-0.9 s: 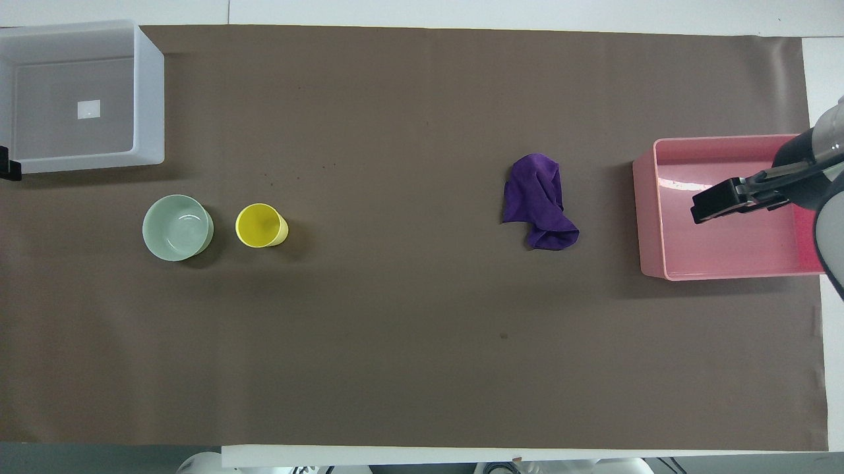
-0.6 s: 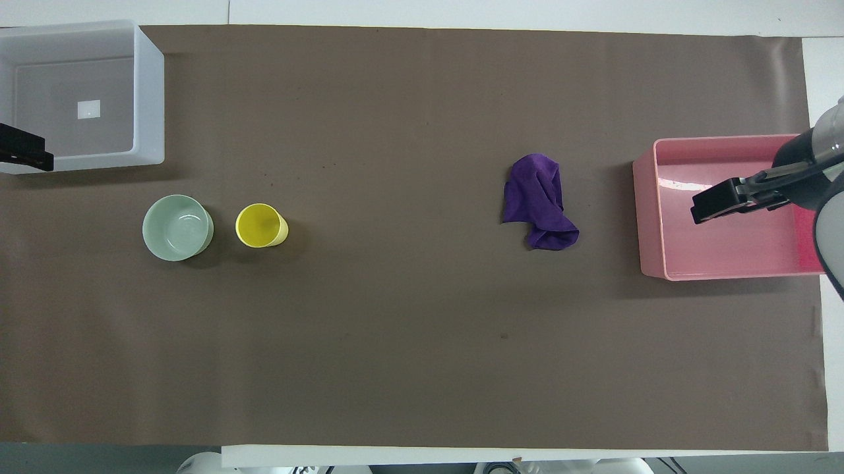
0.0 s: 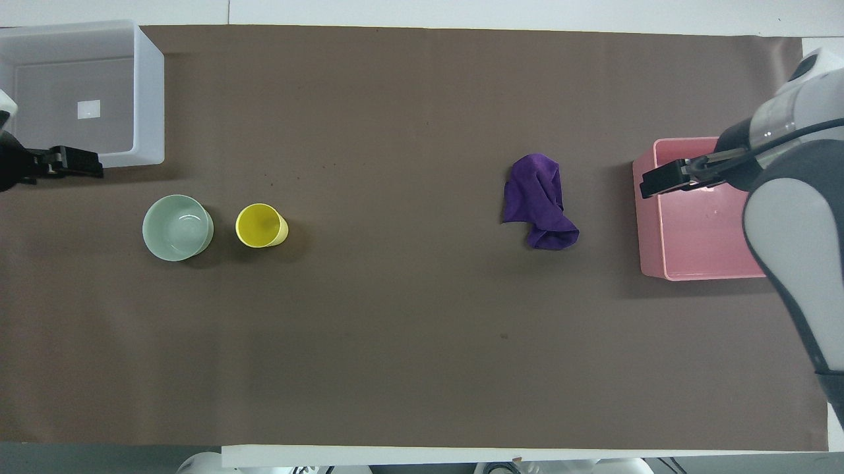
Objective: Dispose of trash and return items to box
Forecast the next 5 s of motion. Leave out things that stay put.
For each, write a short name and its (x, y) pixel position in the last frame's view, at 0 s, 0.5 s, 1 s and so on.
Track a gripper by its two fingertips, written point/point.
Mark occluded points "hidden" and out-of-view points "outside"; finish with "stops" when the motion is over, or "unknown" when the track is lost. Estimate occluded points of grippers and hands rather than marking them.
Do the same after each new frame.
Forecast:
pale green bowl: (178, 228) (178, 228) (177, 226) (133, 167) (84, 98) (88, 87) (101, 92) stops
purple cloth: (539, 201) (539, 201) (540, 201) (553, 190) (607, 176) (697, 187) (716, 215) (690, 219) stops
robot's left gripper: (93, 168)/(30, 175) (176, 219)/(128, 223) (175, 228)/(145, 231) (123, 205)/(121, 205) (22, 86)/(21, 86) (60, 106)/(59, 106) (89, 91)/(65, 104) (24, 92)/outside (59, 159)/outside (206, 182)/(151, 194) (249, 215)/(215, 222)
robot's right gripper: (705, 181)/(646, 191) (589, 173)/(542, 185) (558, 179)/(525, 188) (546, 176)/(541, 178) (601, 151)/(594, 152) (713, 160)/(707, 161) (719, 196)/(713, 197) (724, 198)/(694, 202) (729, 180)/(678, 186) (758, 171)/(699, 178) (800, 196)/(734, 203)

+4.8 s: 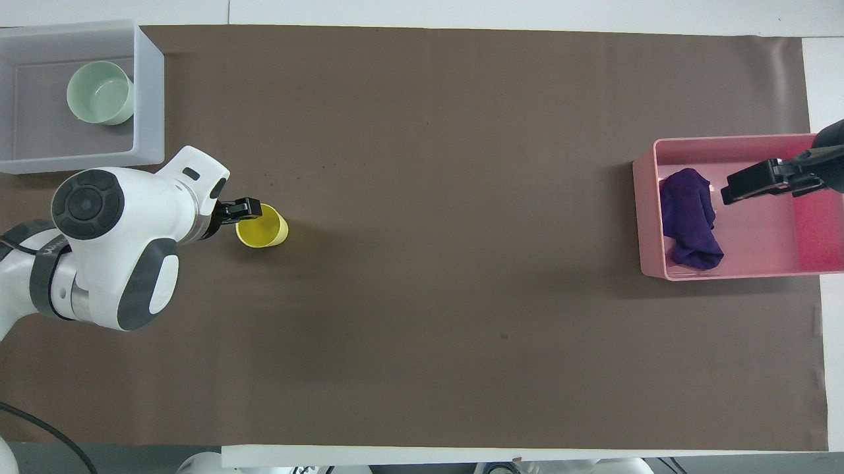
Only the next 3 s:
yellow cup: (261, 225) (254, 214) (205, 170) (93, 86) (77, 78) (92, 85) (92, 87)
robot's left gripper: (251, 209)/(205, 219) (236, 217)/(231, 218) (206, 182)/(203, 182) (23, 85)/(21, 86) (52, 84)/(50, 85) (71, 78)/(46, 93) (67, 90)/(11, 108)
robot's right gripper: (790, 187)/(725, 195) (802, 204)/(735, 212) (796, 202)/(729, 211) (784, 202)/(717, 212) (776, 202)/(710, 214) stops

